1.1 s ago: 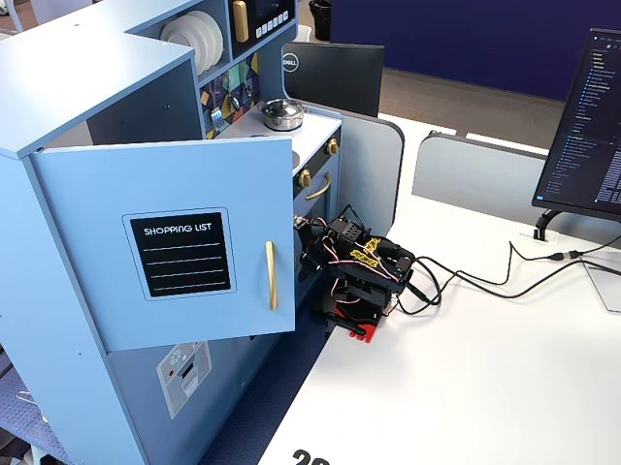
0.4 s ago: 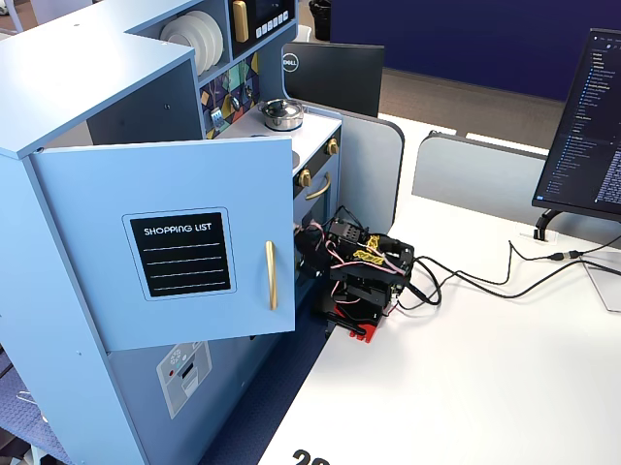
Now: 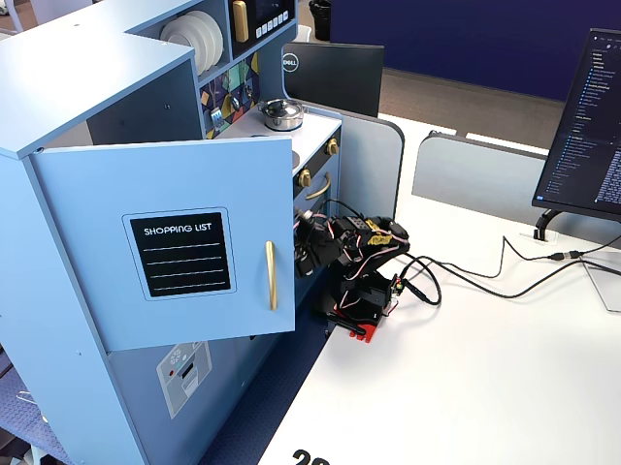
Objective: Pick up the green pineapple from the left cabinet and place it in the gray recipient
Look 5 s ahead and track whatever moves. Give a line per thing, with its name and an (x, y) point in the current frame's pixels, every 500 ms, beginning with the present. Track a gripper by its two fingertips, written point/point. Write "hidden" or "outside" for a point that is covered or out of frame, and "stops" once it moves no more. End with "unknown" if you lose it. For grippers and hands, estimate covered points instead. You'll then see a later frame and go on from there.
green toy pineapple: hidden hidden hidden hidden hidden hidden hidden hidden (240, 131) (219, 135) hidden
black robot gripper: (260, 266)/(256, 275) (246, 245)/(244, 268) (223, 238)/(223, 267) (209, 244)/(210, 270) (194, 249)/(196, 273) (188, 251)/(189, 267) (212, 229)/(212, 244) (251, 179)/(247, 192) (243, 136)/(233, 146) (221, 137)/(212, 151) (238, 153)/(227, 170)

